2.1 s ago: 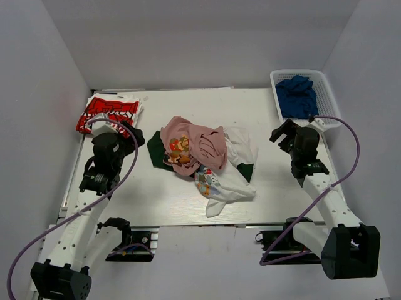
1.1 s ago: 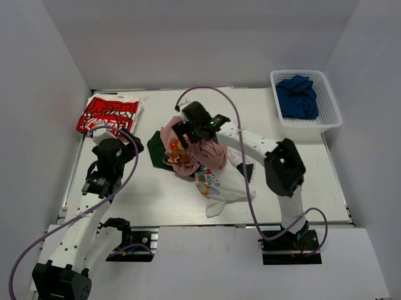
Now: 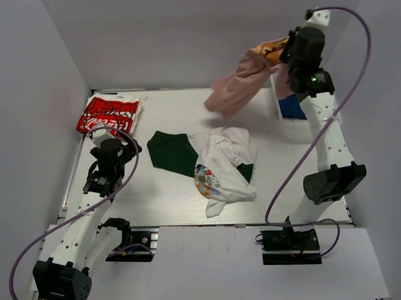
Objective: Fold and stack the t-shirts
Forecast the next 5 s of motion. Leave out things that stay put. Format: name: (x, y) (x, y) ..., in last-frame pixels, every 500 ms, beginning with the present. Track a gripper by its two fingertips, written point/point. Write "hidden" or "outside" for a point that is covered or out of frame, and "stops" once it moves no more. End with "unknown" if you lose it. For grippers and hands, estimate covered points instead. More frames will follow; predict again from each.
pink t-shirt with orange print: (254, 76) (296, 68) (315, 57) (300, 95) (299, 102) stops
white t-shirt with colorful print: (222, 177) (222, 177) (222, 177) (222, 177) (222, 177) (221, 171) (235, 124) (292, 54) (319, 82) (316, 102) (316, 103)
robot's left gripper: (116, 152)/(135, 140) (118, 154)/(137, 143) (118, 154)/(137, 143) (118, 154)/(138, 143) (122, 154)/(141, 143) (123, 154)/(142, 144) (123, 154)/(142, 144) (123, 155)/(142, 144) (124, 157)/(143, 147) (129, 150)/(149, 141) (142, 156)/(161, 150)
robot's right gripper: (288, 45)/(288, 45) (346, 28)/(346, 28) outside (302, 84)/(318, 90) (256, 89)/(277, 92) (211, 163)/(221, 160) (232, 105)/(236, 105) (308, 11)/(313, 12) (320, 85)/(323, 86) (304, 89)/(322, 97) (242, 131)/(262, 132)

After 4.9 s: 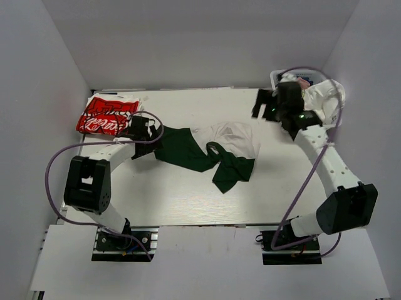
white Charlie Brown t-shirt with green sleeves: (209, 152) (209, 152) (212, 149) (203, 138) (194, 148) (199, 163) (205, 166) (204, 166) (203, 165) (194, 159) (195, 160)
robot's left gripper: (141, 154)/(159, 147) (155, 148)/(162, 145) (158, 137)/(158, 137) (116, 99)/(116, 99) (53, 98)/(53, 98) (125, 76)/(125, 76) (144, 119)/(161, 111) (163, 154)/(182, 148) (160, 171)/(178, 163) (142, 162)/(160, 155) (142, 169)/(161, 160)
robot's right gripper: (254, 110)/(275, 113) (232, 167)/(251, 166) (249, 150)/(249, 150) (289, 105)/(289, 105) (325, 101)/(325, 101) (258, 84)/(258, 84) (234, 123)/(251, 123) (236, 152)/(254, 152) (241, 151)/(259, 153) (268, 151)/(286, 157) (233, 132)/(250, 132)

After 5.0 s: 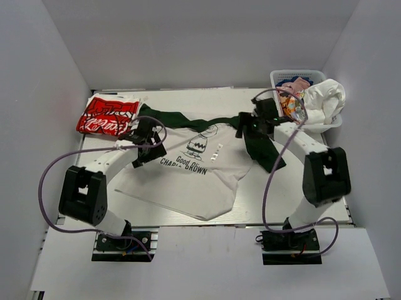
white Charlie Brown t-shirt with green sleeves: (194, 161) (203, 156) (204, 163) stops
robot's left gripper: (142, 164)/(161, 156) (146, 166)/(165, 158) (164, 122)/(181, 117) (148, 137)/(166, 131) (147, 142)/(165, 136) (143, 140)/(160, 133) (139, 138)/(157, 131) (139, 137)/(157, 132) stops
robot's right gripper: (237, 135)/(254, 136) (227, 135)/(243, 136) (230, 191)/(248, 194) (220, 143)/(240, 144) (225, 134)/(243, 132) (257, 132)/(276, 133) (270, 130)/(289, 133) (224, 107)/(242, 102) (236, 104)/(251, 99) (246, 97)/(263, 94) (228, 131)/(245, 130)

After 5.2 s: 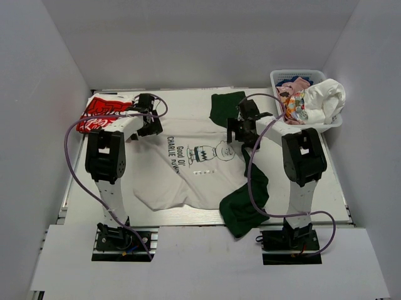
white Charlie Brown t-shirt with green sleeves: (202, 163) (208, 154) (213, 147) (214, 147) (215, 148) (214, 148) (214, 148) (216, 147) stops
robot's left gripper: (138, 138)/(156, 133) (147, 121)/(164, 117) (145, 124)/(164, 120) (155, 157)/(174, 153) (152, 162)/(171, 157) (143, 167)/(162, 158) (145, 185)/(157, 178) (155, 167)/(155, 167) (166, 143)/(180, 140) (159, 149)/(176, 145) (169, 148)/(174, 147)
robot's right gripper: (229, 142)/(246, 142) (243, 125)/(260, 122) (244, 120)/(263, 116) (260, 148)/(279, 147) (285, 154)/(304, 161) (260, 147)/(280, 151) (254, 161)/(273, 164) (253, 162)/(272, 164) (251, 167)/(269, 169) stops

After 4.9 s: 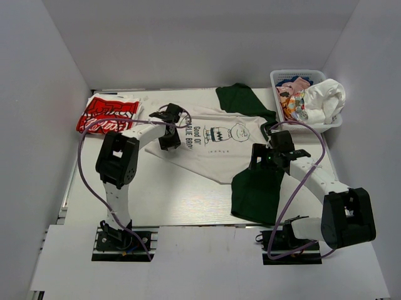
white Charlie Brown t-shirt with green sleeves: (218, 146) (217, 146) (212, 150) (210, 154) (210, 154) (210, 150) (210, 141) (210, 134) stops
robot's left gripper: (167, 149)/(175, 147) (171, 148)/(171, 148) (147, 192)/(147, 192) (146, 193)/(146, 193) (146, 194)/(146, 194) (146, 183)/(146, 183) (142, 163)/(142, 163) (141, 153)/(141, 153) (130, 148)/(144, 134) (135, 146)/(151, 132) (149, 150)/(164, 139)
robot's right gripper: (250, 167)/(268, 168) (250, 167)/(268, 168) (253, 172)/(272, 175) (244, 202)/(264, 204) (248, 219)/(254, 220) (248, 193)/(248, 193) (251, 144)/(251, 144) (246, 118)/(246, 118) (237, 115)/(253, 107) (243, 127)/(262, 124) (246, 140)/(264, 141)

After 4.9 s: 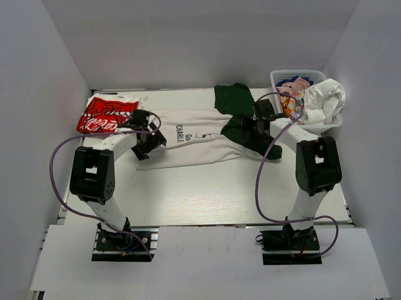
white Charlie Brown t-shirt with green sleeves: (209, 133) (209, 132) (210, 132) (211, 145) (211, 162) stops
robot's left gripper: (148, 156)/(164, 145) (143, 137)/(157, 124) (150, 158)/(166, 147) (147, 165)/(163, 154) (139, 190)/(157, 179) (139, 152)/(157, 140) (136, 151)/(155, 141) (135, 151)/(153, 141) (136, 155)/(154, 145) stops
robot's right gripper: (244, 141)/(263, 142) (249, 141)/(267, 142) (251, 133)/(268, 135) (255, 147)/(271, 153) (261, 178)/(279, 187) (238, 166)/(255, 170) (240, 146)/(258, 152) (238, 146)/(256, 148) (225, 160)/(241, 162) (215, 137)/(233, 138) (249, 167)/(268, 163)

